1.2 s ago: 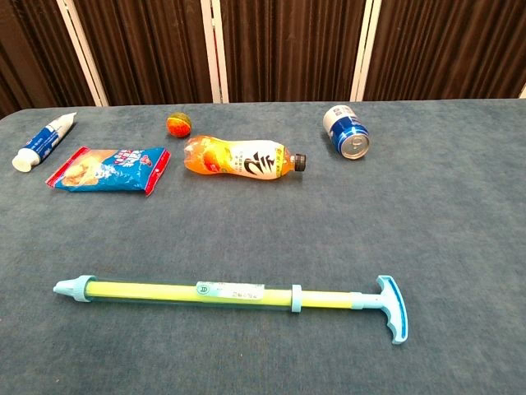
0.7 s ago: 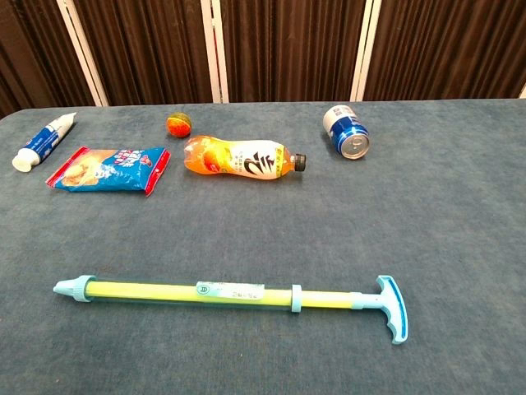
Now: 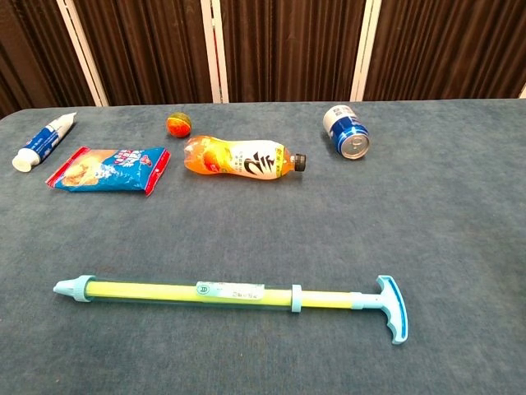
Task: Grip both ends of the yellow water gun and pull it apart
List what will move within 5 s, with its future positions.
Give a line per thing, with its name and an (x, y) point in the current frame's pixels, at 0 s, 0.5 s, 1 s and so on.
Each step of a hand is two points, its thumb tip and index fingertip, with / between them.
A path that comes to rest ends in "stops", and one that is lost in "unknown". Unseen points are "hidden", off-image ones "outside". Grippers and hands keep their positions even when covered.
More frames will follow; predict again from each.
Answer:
yellow and blue water gun: (233, 295) (233, 295) (233, 295) (233, 295) (233, 295) (234, 293) (230, 287) (218, 268) (221, 207) (232, 193) (241, 191)
left robot hand: outside outside outside outside outside outside outside outside (17, 194)/(32, 134) (77, 200)/(85, 157) (108, 208)/(110, 173)
right robot hand: outside (472, 267)/(427, 197) (384, 307)/(364, 254) (356, 309)/(352, 274) (351, 306)/(356, 284) (359, 304)/(363, 288) (359, 290)/(362, 278) (350, 257)/(353, 244) (345, 197)/(349, 184) (344, 177)/(348, 164) (345, 168)/(348, 155)

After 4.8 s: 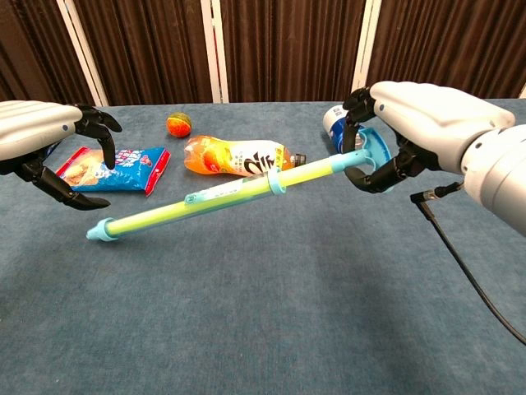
yellow and blue water gun: (241, 192) (242, 191) (239, 184) (237, 182) (239, 181) (243, 181) (252, 179) (266, 169) (273, 154) (279, 152) (300, 158)
left robot hand: (109, 203)/(111, 168) (105, 216)/(108, 180) (110, 229)/(111, 196) (121, 236)/(118, 205) (122, 229)/(114, 208) (122, 227)/(113, 208) (114, 224)/(105, 206) (91, 218)/(84, 203) (62, 212)/(55, 196) (39, 211)/(41, 186) (30, 216)/(54, 169)
right robot hand: (345, 169)/(348, 156) (344, 166)/(348, 153) (345, 161)/(349, 148) (345, 159)/(349, 145) (350, 160)/(353, 147) (359, 160)/(363, 148) (392, 159)/(395, 146) (446, 146)/(448, 133) (478, 126)/(481, 112) outside outside

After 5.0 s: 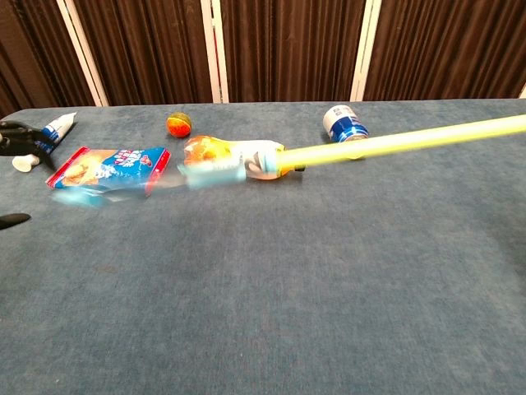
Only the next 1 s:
yellow and blue water gun: (300, 158) (291, 186) (291, 186)
left robot hand: (30, 216)/(54, 169) (16, 239)/(56, 138) outside

